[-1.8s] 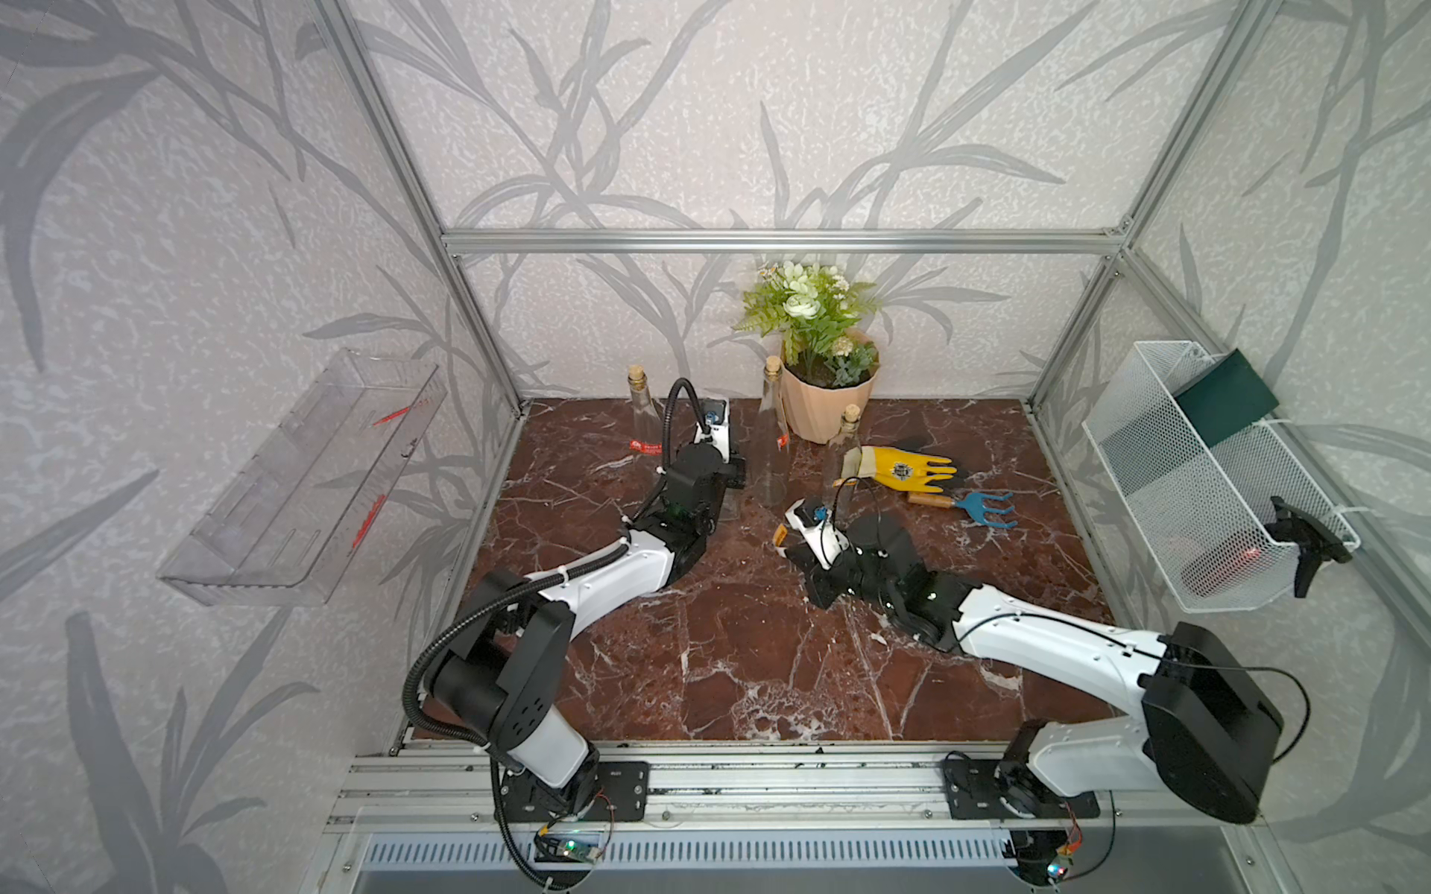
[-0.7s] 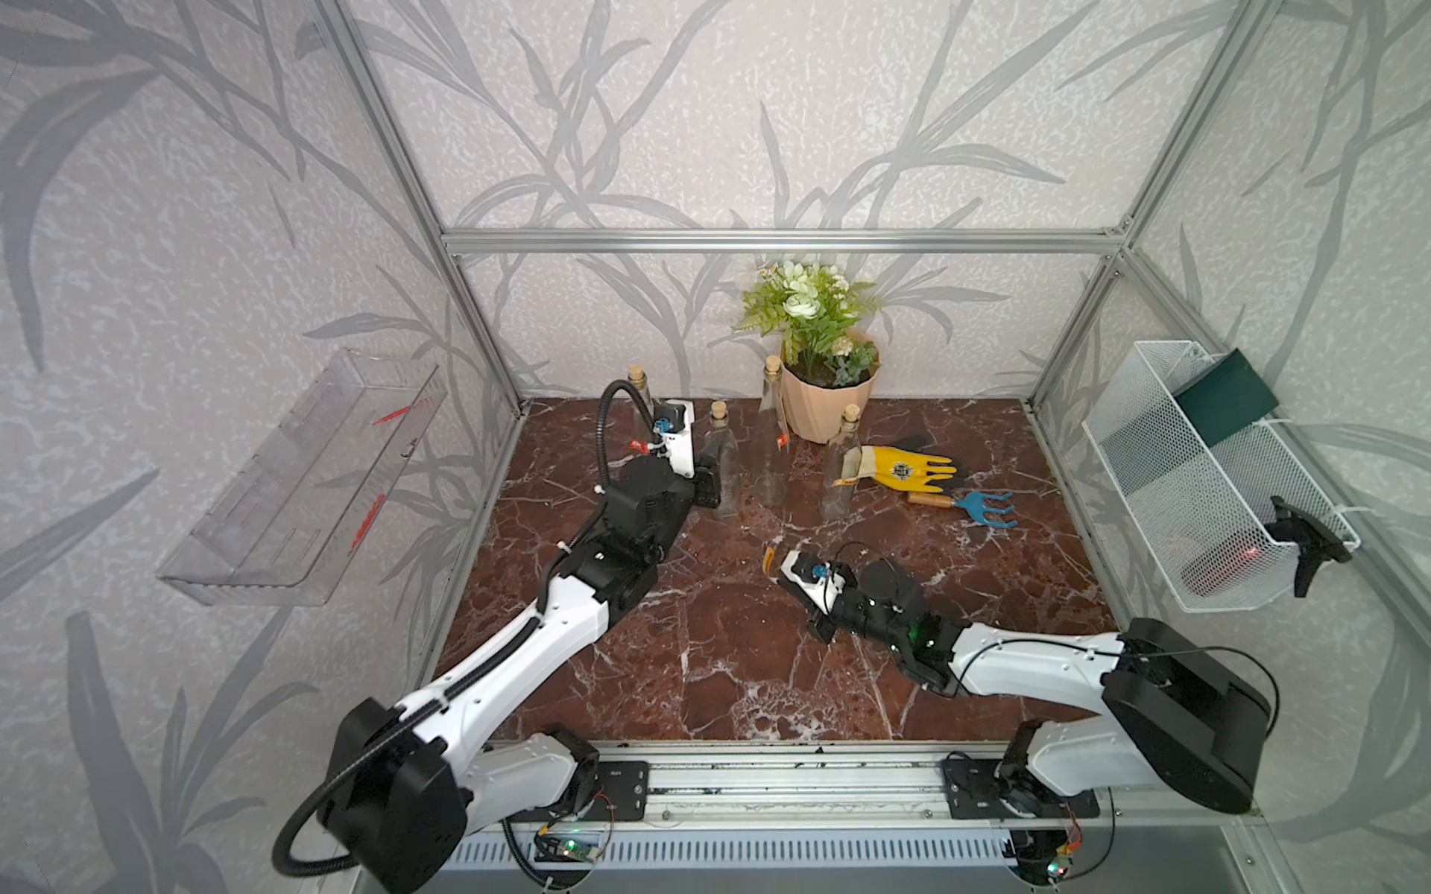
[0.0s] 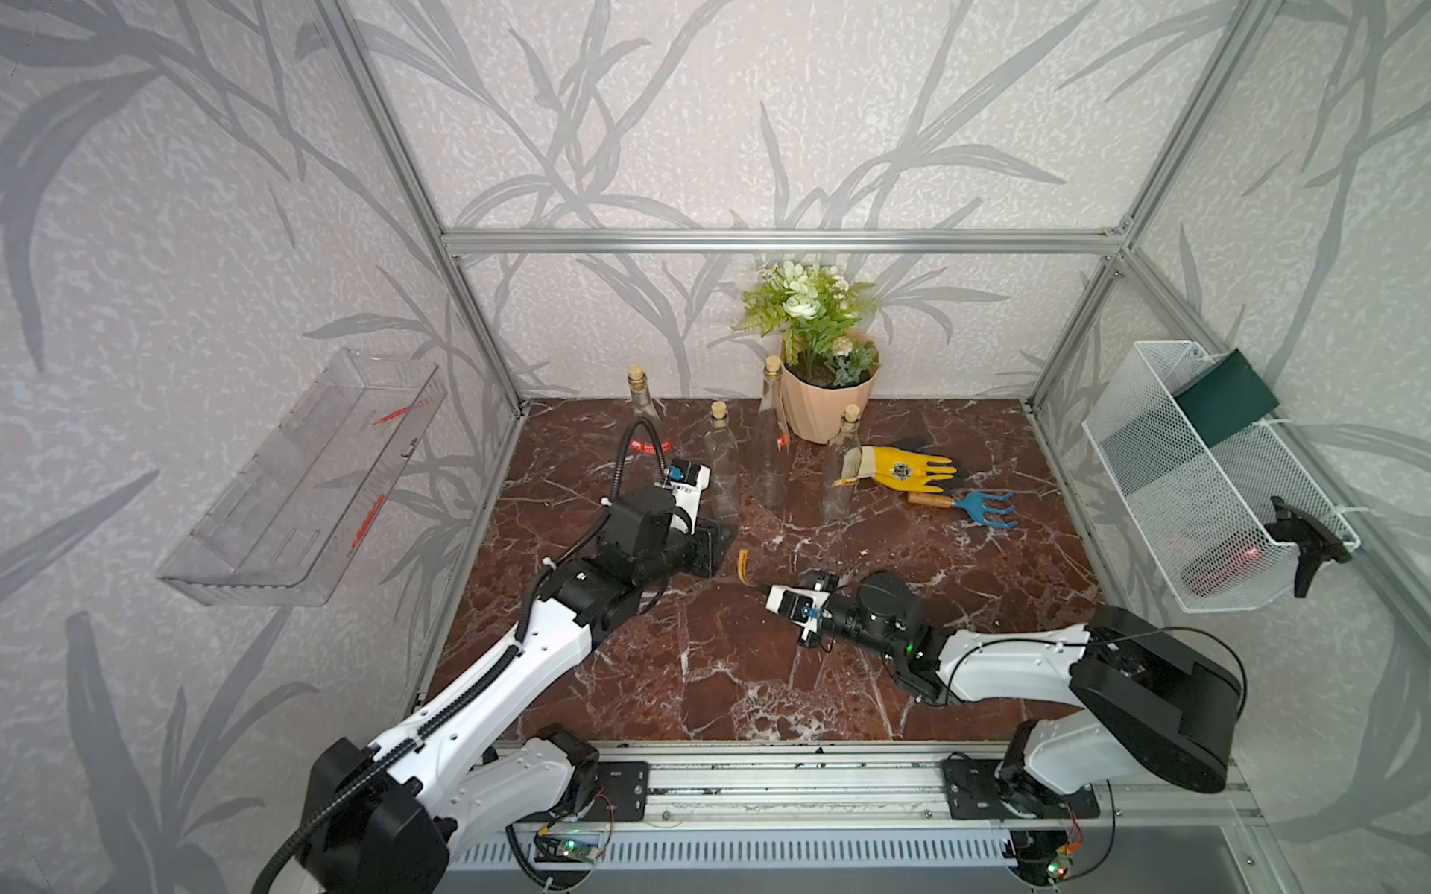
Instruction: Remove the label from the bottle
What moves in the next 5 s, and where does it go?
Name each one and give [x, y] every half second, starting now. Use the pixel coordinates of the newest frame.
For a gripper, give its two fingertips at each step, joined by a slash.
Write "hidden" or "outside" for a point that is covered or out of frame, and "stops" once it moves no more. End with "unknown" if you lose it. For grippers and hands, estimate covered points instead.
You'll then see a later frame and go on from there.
orange label strip: [742, 565] [745, 588] [743, 593] [742, 595] [742, 595] [740, 595] [738, 595] [732, 571] [729, 557] stops
robot's left gripper: [712, 524]/[735, 529] [726, 541]/[746, 545] [727, 558]/[743, 561] [729, 570]/[743, 572] [731, 572]/[741, 574] [736, 574]/[737, 574] [730, 572]/[731, 572] [707, 555]/[709, 555] [710, 543]/[711, 543] stops
robot's right gripper: [758, 588]/[758, 587] [763, 605]/[763, 604] [764, 612]/[764, 611] [759, 608]/[759, 606] [758, 605]/[758, 604] [758, 607]/[758, 603] [755, 631]/[756, 590] [755, 602]/[775, 570] [741, 580]/[761, 580] [733, 565]/[745, 570] [739, 559]/[742, 560]

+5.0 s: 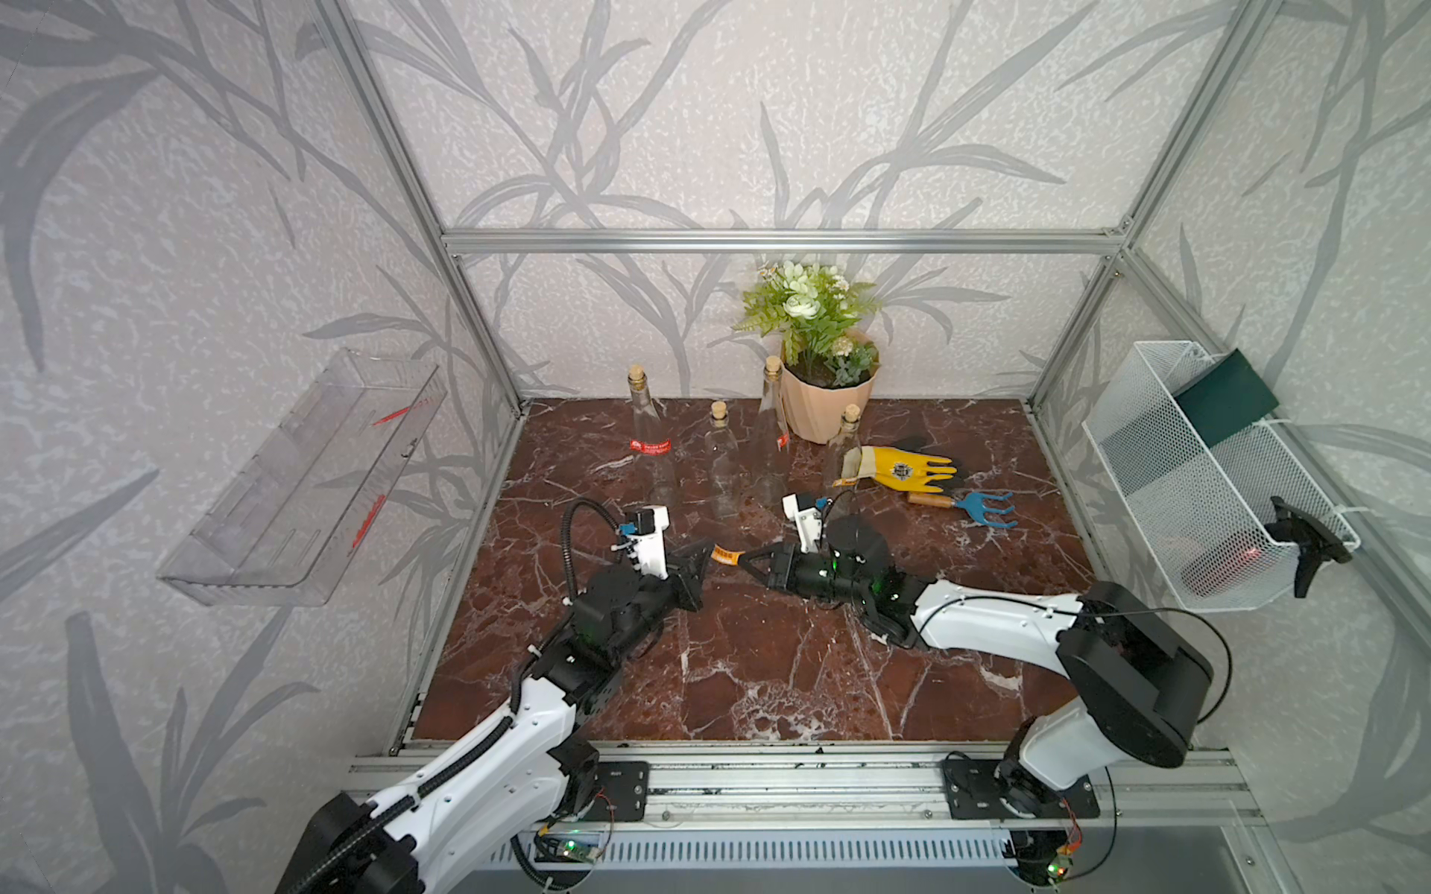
orange label strip: [729, 557] [736, 548] [736, 572] [747, 592] [757, 609] [754, 626] [754, 639] stops
robot's left gripper: [710, 542]/[712, 542] [702, 546]/[719, 548] [678, 551]/[701, 551] [690, 556]/[713, 557] [704, 571]/[727, 571] [718, 574]/[739, 577] [719, 597]/[738, 600] [725, 615]/[741, 619] [729, 630]/[742, 634] [737, 641]/[748, 645] [736, 645]/[746, 648]
robot's right gripper: [739, 559]/[742, 560] [747, 548]/[748, 548] [753, 569]/[754, 569] [767, 594]/[768, 594] [774, 606]/[775, 606] [772, 620]/[773, 620] [771, 633]/[772, 633] stops

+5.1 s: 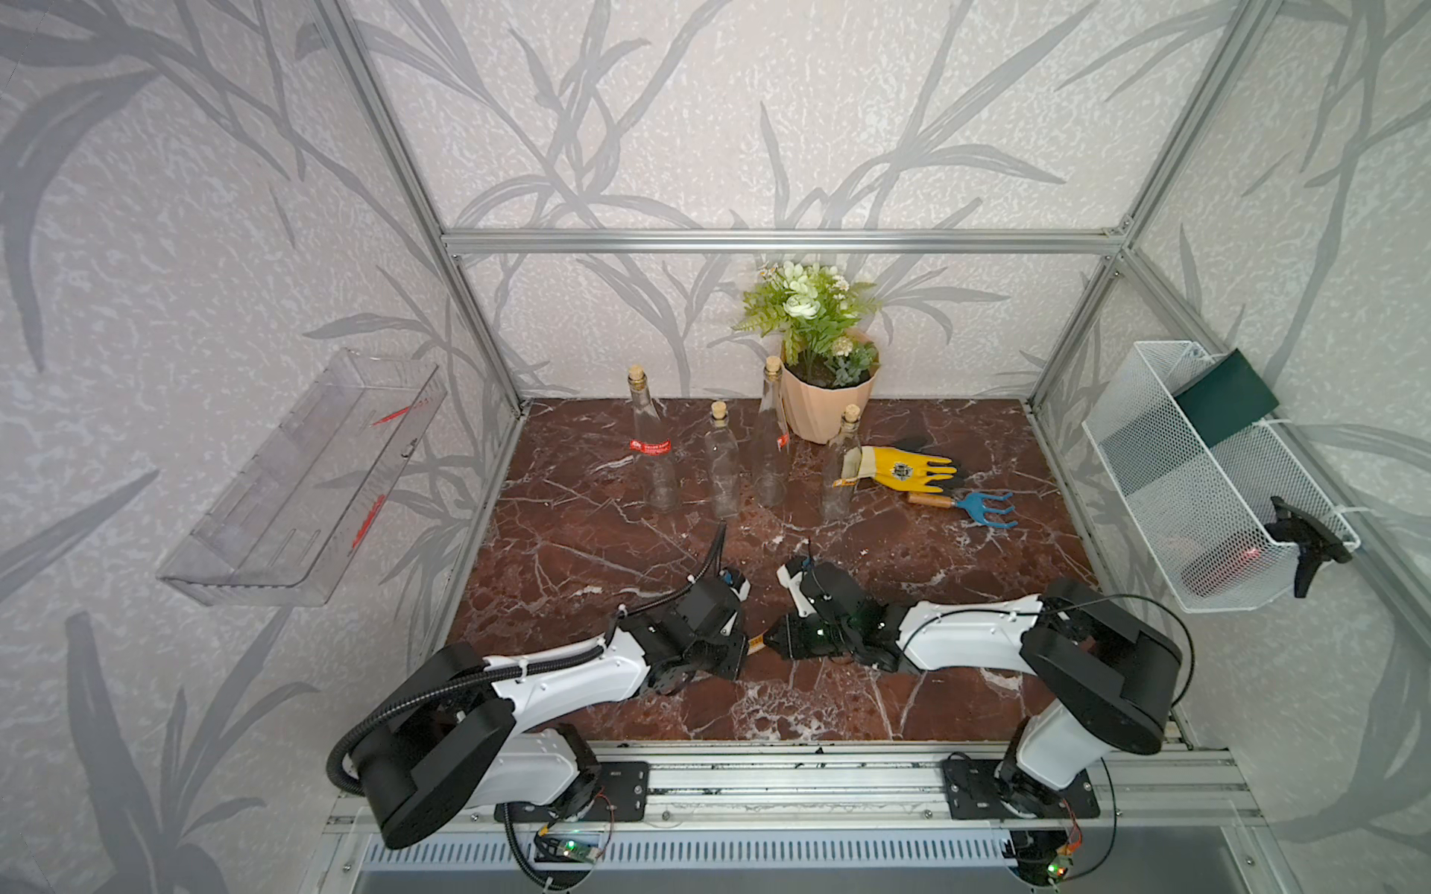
robot's left gripper: [736, 645]/[746, 649] [735, 648]/[745, 651] [735, 649]/[744, 652] [734, 650]/[743, 653] [729, 637]/[740, 640] [723, 569]/[743, 574] [735, 530]/[764, 537] [734, 519]/[773, 529] [748, 509]/[788, 520] stops
robot's right gripper: [763, 640]/[768, 640] [762, 641]/[768, 641] [761, 642]/[768, 641] [758, 637]/[776, 635] [773, 622]/[792, 616] [827, 533]/[850, 523] [844, 473]/[872, 462] [831, 454]/[861, 441] [832, 440]/[860, 431] stops

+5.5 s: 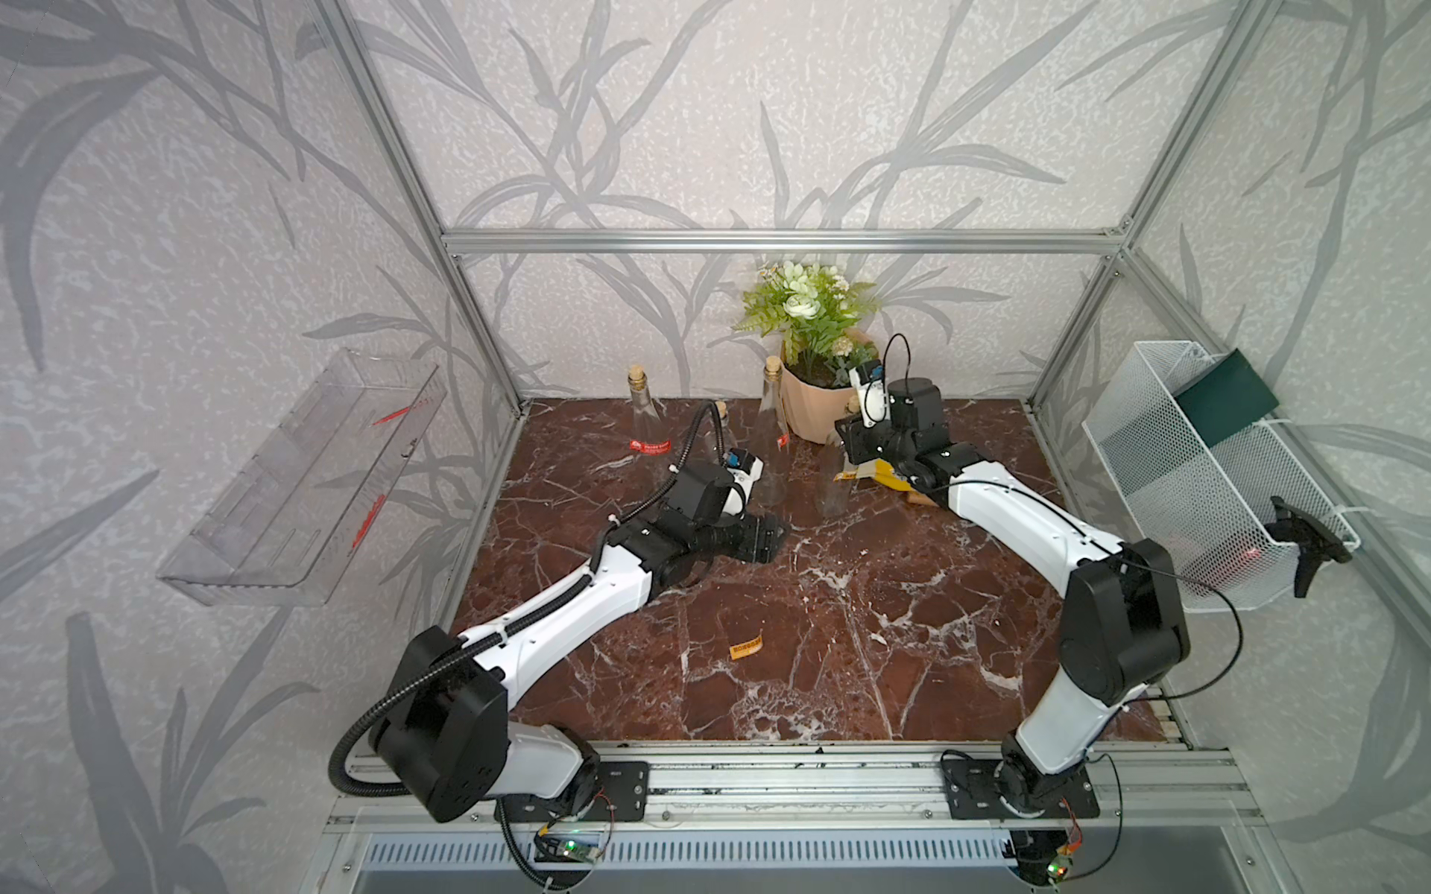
corked clear glass bottle: [841, 467] [830, 503] [785, 543] [763, 559] [752, 573] [746, 579] stops
robot's left gripper: [748, 519]/[788, 530] [737, 529]/[778, 539] [723, 536]/[764, 547] [714, 539]/[756, 552] [707, 542]/[747, 564] [704, 548]/[743, 573] [700, 545]/[739, 570] [702, 532]/[739, 559] [713, 512]/[749, 543] [732, 498]/[761, 526] [741, 499]/[757, 513]
robot's right gripper: [834, 425]/[850, 421] [823, 462]/[839, 457] [779, 507]/[791, 494] [752, 525]/[759, 508] [742, 538]/[744, 519] [742, 541]/[742, 522] [740, 543]/[739, 520] [741, 545]/[743, 502] [785, 555]/[796, 509] [791, 571]/[806, 532] [788, 573]/[803, 535]

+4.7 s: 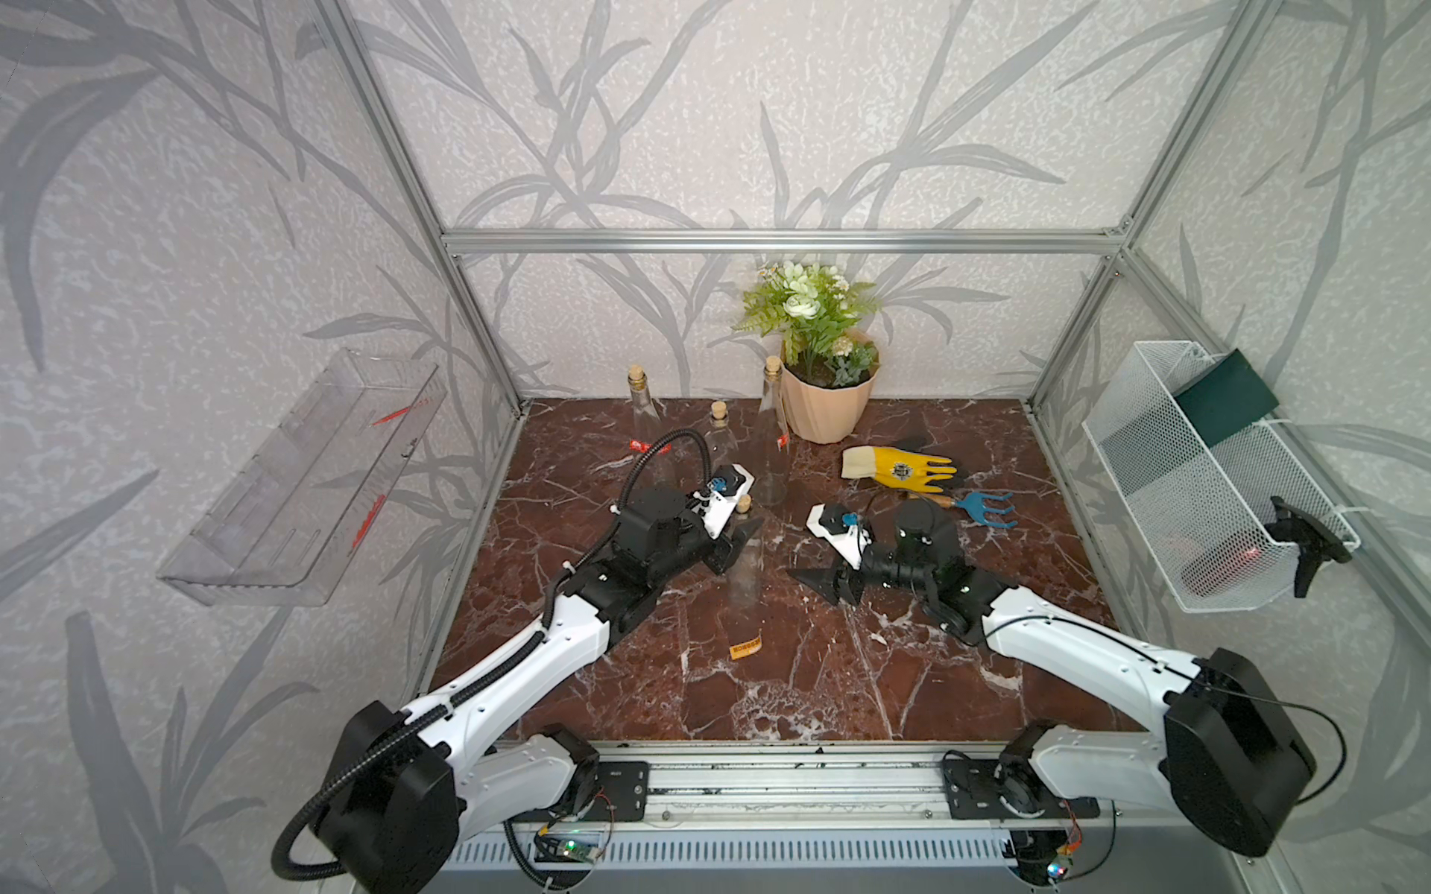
robot's right gripper: [789, 570]/[804, 531] [786, 575]/[801, 539] [759, 586]/[769, 555] [745, 581]/[753, 558] [743, 580]/[750, 561] [742, 581]/[747, 563] [742, 578]/[747, 564] [743, 573]/[745, 566] stops

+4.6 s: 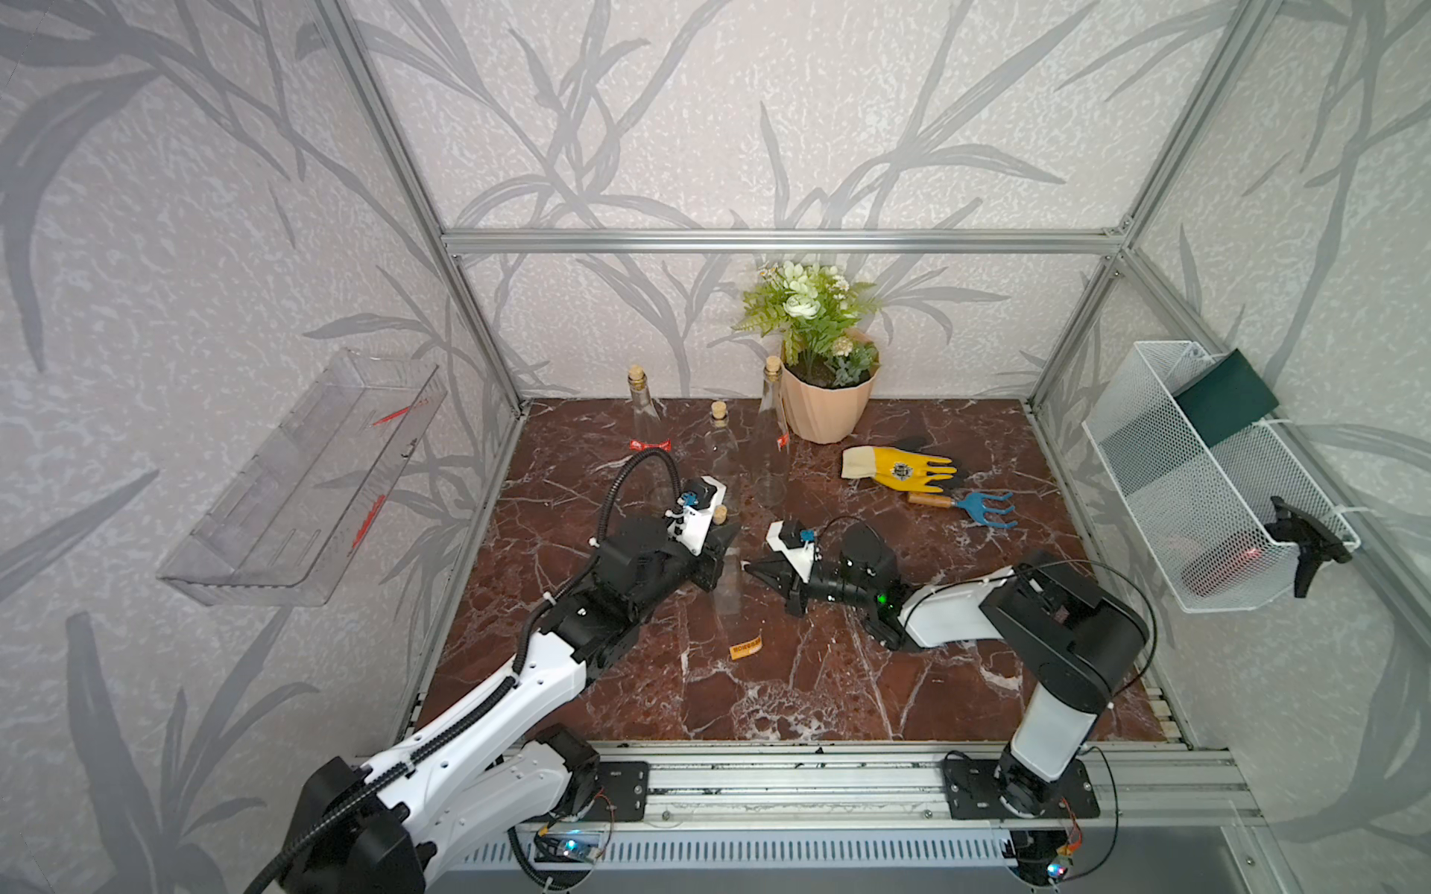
robot's right gripper: [745, 568]/[745, 567] [746, 566]/[746, 565] [749, 562]/[749, 561] [750, 557]/[750, 556] [750, 552]/[751, 551] [752, 547]/[753, 546] [753, 542]/[753, 541] [752, 539]/[753, 538] stops

